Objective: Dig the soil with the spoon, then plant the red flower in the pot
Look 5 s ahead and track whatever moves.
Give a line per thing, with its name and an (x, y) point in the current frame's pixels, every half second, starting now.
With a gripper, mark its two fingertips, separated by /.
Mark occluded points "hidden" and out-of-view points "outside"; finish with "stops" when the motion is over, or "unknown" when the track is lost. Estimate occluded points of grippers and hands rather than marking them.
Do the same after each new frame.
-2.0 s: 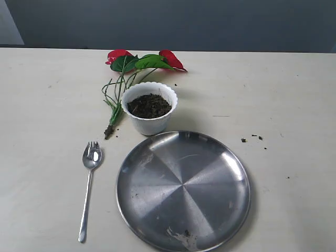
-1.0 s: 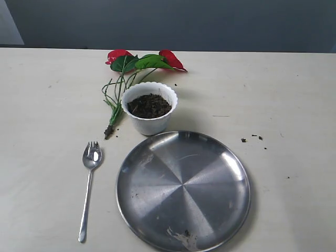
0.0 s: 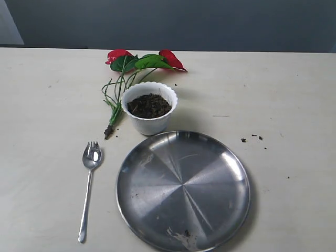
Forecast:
metal spork spoon: (89, 186) (89, 186) (89, 186) (89, 186) (89, 186) (87, 185) (71, 178) (42, 166) hidden hidden hidden
robot's right gripper: outside (308, 20)/(308, 20) (161, 118)/(161, 118) (76, 160)/(76, 160) (60, 187)/(82, 175) (75, 196)/(95, 185) (82, 193)/(83, 192) (58, 149)/(60, 147) (190, 79)/(190, 77) (183, 95)/(182, 93) (178, 104)/(178, 102)

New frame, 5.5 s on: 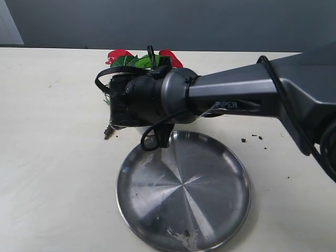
metal spork spoon: hidden hidden (171, 88) (185, 120) (198, 164) (199, 168) (198, 172) stops
robot's right gripper: (177, 105)/(177, 103) (185, 103)/(186, 101) (171, 89)/(172, 88) (184, 118)/(185, 117) (195, 165)/(197, 164) (199, 171)/(200, 171) (190, 179)/(207, 172) (94, 135)/(116, 130) (66, 58)/(87, 55) (106, 73)/(123, 71) (112, 72)/(128, 70)

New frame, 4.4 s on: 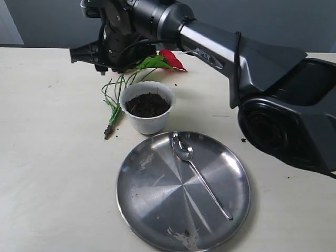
red flower with green leaves: (134, 79) (134, 79) (133, 79) (132, 80) (130, 81) (115, 69) (111, 54) (122, 41) (132, 29) (135, 36) (104, 49)
robot's right gripper: (101, 71)/(119, 70) (111, 67)/(127, 65) (110, 73)/(125, 70) (105, 79)/(120, 78) (106, 88)/(116, 88) (106, 79)/(107, 79) (88, 54)/(89, 54) (85, 41)/(86, 41) (128, 29)/(129, 29) (146, 41)/(147, 40) (117, 58)/(118, 58)

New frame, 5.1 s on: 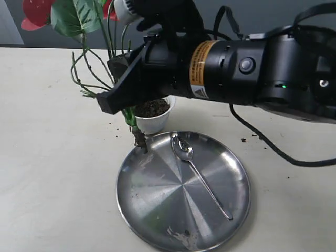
red flower with green leaves: (97, 51) (127, 39) (156, 26) (152, 28) (144, 41) (141, 47) (141, 46) (138, 52) (149, 63) stops
robot's right gripper: (113, 65)/(115, 64) (132, 37)/(133, 37) (160, 35)/(161, 34) (155, 50)/(156, 49) (145, 58)/(146, 57) (146, 77)/(146, 76) (146, 76)/(146, 75) (140, 88)/(150, 79) (140, 90)/(150, 81) (147, 86)/(158, 77) (221, 81)/(223, 80)

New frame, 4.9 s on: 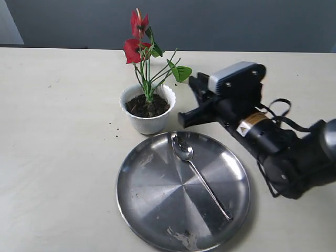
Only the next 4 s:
robot's right gripper: (197, 80)/(204, 77) (252, 101)/(252, 101) (267, 104)/(267, 104) (309, 73)/(309, 73) outside outside outside stops

